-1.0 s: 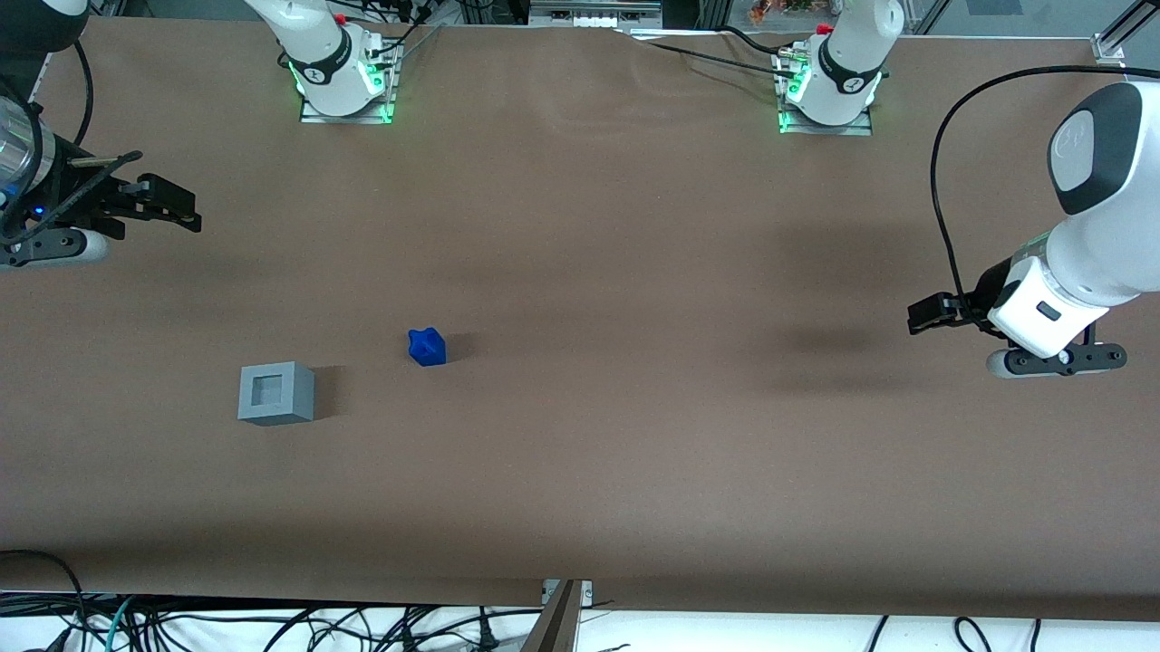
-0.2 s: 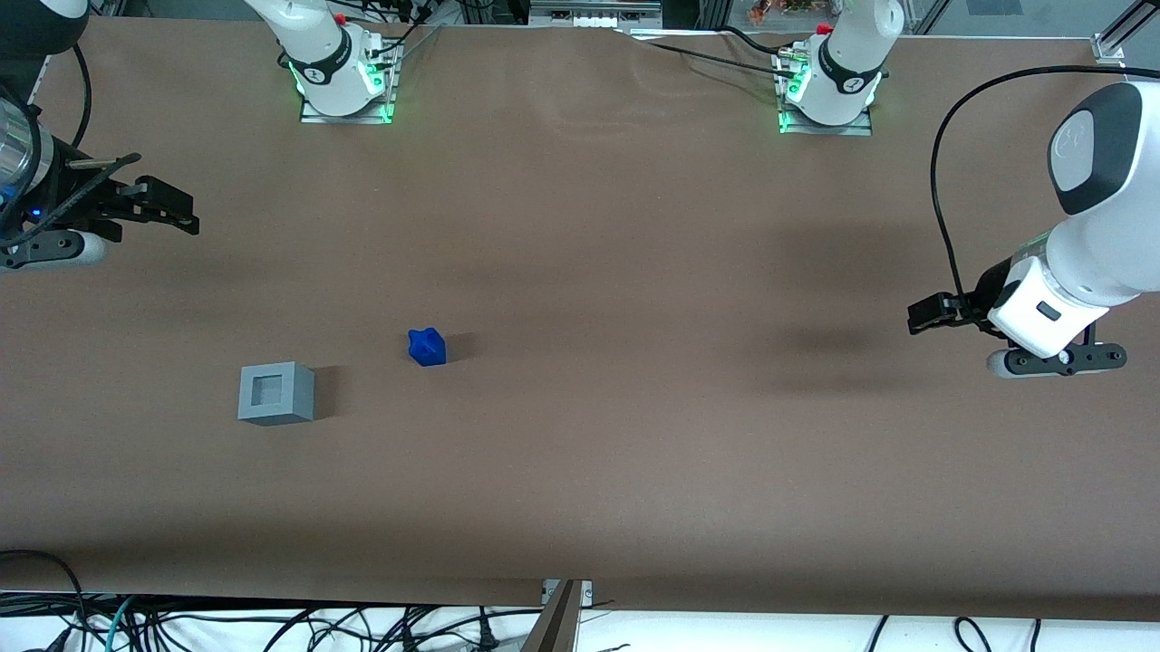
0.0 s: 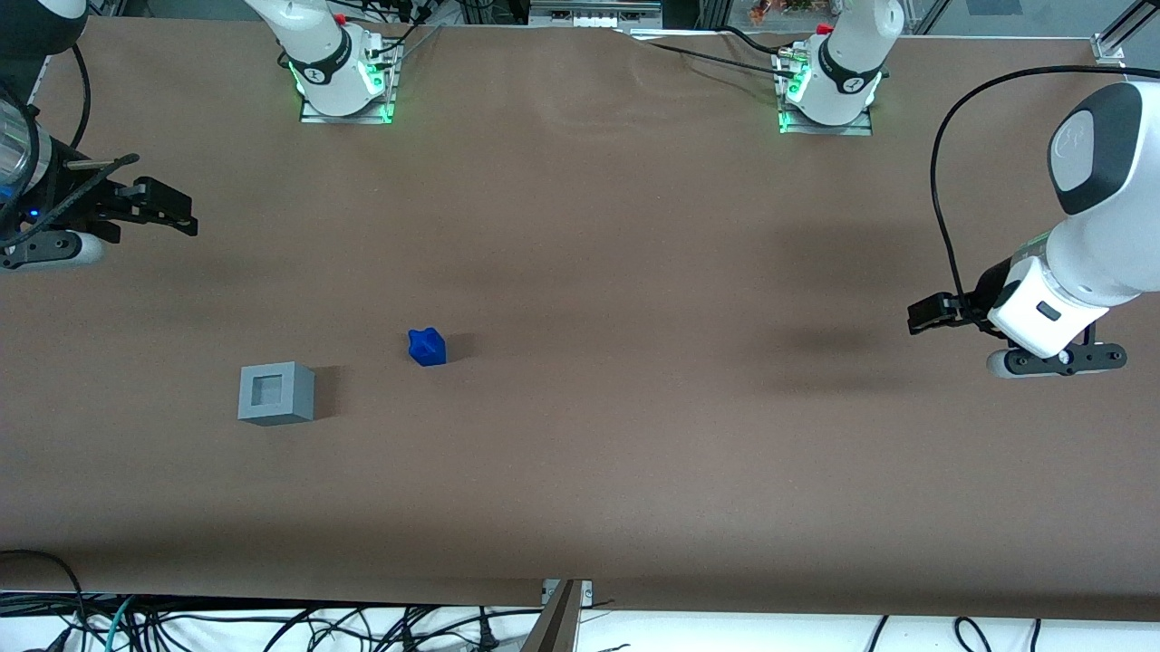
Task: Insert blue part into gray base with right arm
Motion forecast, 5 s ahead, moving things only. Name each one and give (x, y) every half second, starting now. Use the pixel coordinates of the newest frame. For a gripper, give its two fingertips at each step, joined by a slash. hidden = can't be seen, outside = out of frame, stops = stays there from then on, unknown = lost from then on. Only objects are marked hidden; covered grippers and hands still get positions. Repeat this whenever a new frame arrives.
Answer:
blue part: (428, 346) (428, 346) (428, 346) (428, 346) (428, 346) (428, 346) (428, 346) (428, 346) (428, 346) (428, 346) (382, 357)
gripper: (121, 236)/(191, 229) (121, 237)/(191, 229) (120, 237)/(191, 229) (119, 237)/(190, 229) (119, 237)/(190, 229) (140, 243)/(209, 233) (265, 285)/(326, 281) (359, 332)/(411, 331) (392, 348)/(441, 347) (409, 345)/(451, 345) (405, 352)/(431, 351)

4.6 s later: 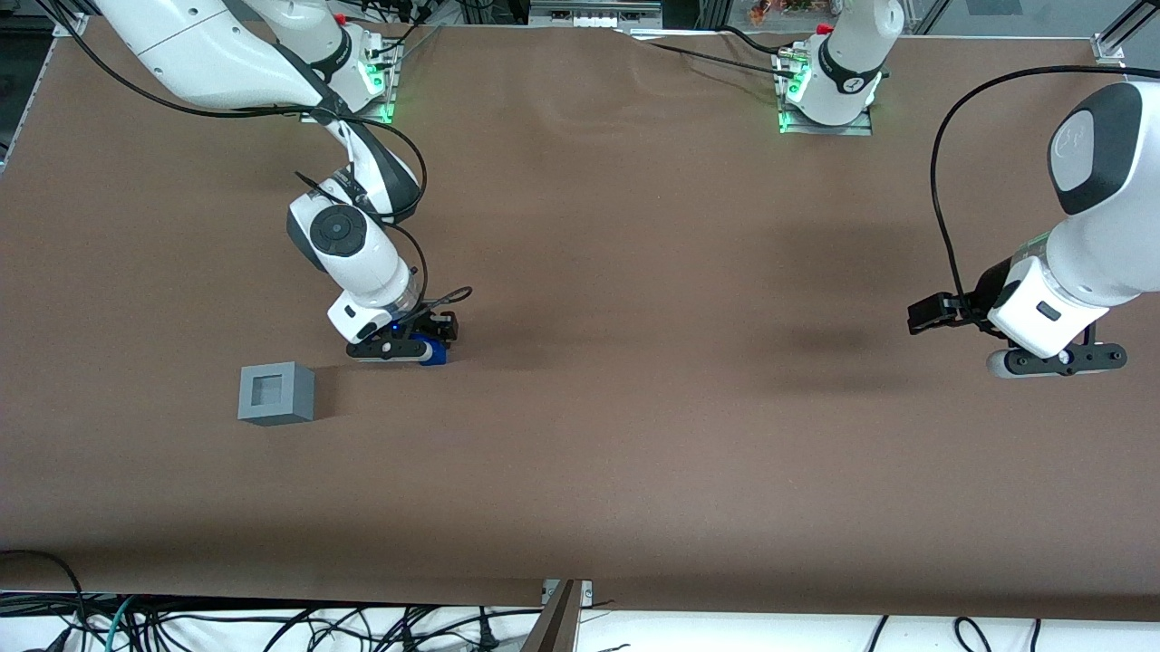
blue part: (428, 346) (375, 359) (312, 371) (249, 383) (246, 389) (249, 387) stops
gripper: (413, 346)/(449, 345) (393, 354)/(421, 353) (279, 381)/(309, 374) (232, 388)/(261, 381) (231, 393)/(259, 387) (235, 392)/(263, 388) stops

